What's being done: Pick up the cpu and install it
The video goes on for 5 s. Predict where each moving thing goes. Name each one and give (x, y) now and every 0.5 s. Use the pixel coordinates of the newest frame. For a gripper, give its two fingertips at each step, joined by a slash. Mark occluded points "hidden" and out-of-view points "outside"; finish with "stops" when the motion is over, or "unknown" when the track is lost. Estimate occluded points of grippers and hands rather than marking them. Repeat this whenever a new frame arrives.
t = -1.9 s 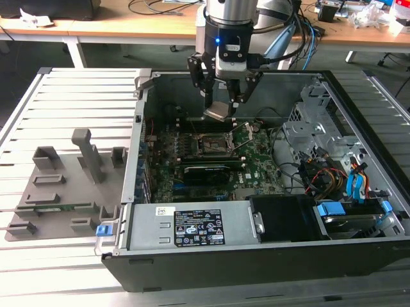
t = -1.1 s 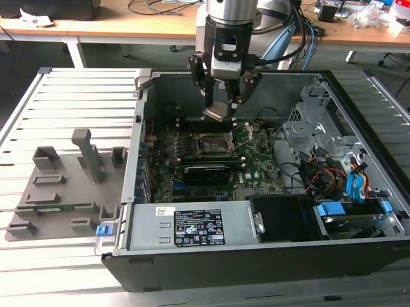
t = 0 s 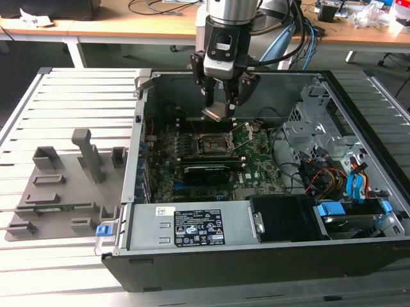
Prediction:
gripper: (225, 122)/(209, 113) (225, 123)/(209, 112) (224, 123)/(209, 112) (223, 123)/(209, 112) (223, 123)/(209, 112) (222, 124)/(210, 111) (221, 124)/(210, 111) (220, 124)/(210, 111) (219, 124)/(210, 111) stops

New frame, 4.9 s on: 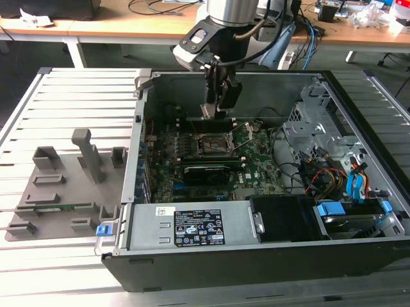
silver square CPU: (213, 111) (213, 111) (213, 111) (213, 111) (213, 111) (213, 112) (213, 113) (213, 115) (213, 117) (212, 120) (212, 123)
gripper: (217, 124)/(211, 110) (214, 124)/(212, 110) (213, 124)/(213, 110) (212, 124)/(213, 110) (214, 124)/(212, 110) (216, 125)/(211, 111) (216, 126)/(211, 112) (216, 128)/(211, 114) (216, 130)/(211, 116) (215, 131)/(211, 118) (215, 136)/(211, 122)

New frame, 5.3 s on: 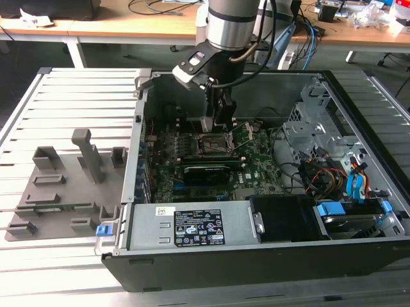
silver square CPU: (212, 124) (212, 125) (213, 125) (214, 127) (214, 130) (214, 133) (214, 136) (213, 139) (213, 141) stops
gripper: (215, 136)/(211, 122) (215, 137)/(211, 123) (215, 137)/(212, 123) (216, 138)/(213, 125) (217, 142)/(213, 129) (216, 145)/(213, 132) (216, 148)/(213, 135) (216, 149)/(213, 136) stops

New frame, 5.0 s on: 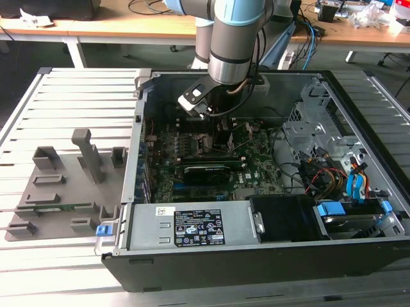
gripper: (215, 153)/(212, 140) (215, 153)/(212, 141) (215, 153)/(212, 141) (215, 154)/(212, 141) (215, 154)/(212, 140) (216, 150)/(213, 135) (215, 140)/(214, 132) (214, 135)/(214, 135) (215, 130)/(215, 130) (216, 120)/(216, 120) (217, 114)/(217, 113)

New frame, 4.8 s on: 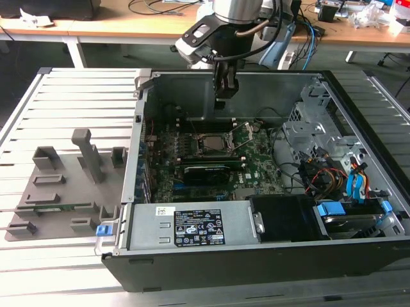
gripper: (217, 114)/(217, 114) (217, 114)/(217, 113) (217, 112)/(217, 112) (219, 112)/(219, 111) (232, 112)/(232, 112) (244, 112)/(244, 112) (252, 112)/(252, 111) (258, 111)/(258, 111) (267, 111)/(267, 111) (279, 111)/(279, 110) (281, 110)/(281, 110)

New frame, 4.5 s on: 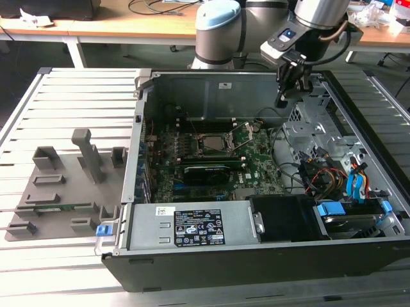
metal CPU socket retention bracket: (241, 136) (241, 136) (241, 136) (241, 136) (241, 136) (241, 136) (241, 136) (240, 136) (238, 135) (235, 134) (232, 133)
gripper: (279, 111)/(279, 110) (281, 110)/(281, 110) (276, 113)/(276, 113) (272, 118)/(272, 117) (271, 122)/(270, 122) (265, 127)/(265, 127) (261, 131)/(261, 130) (256, 132)/(256, 132) (248, 132)/(248, 132) (244, 133)/(244, 132) (240, 133)/(240, 132)

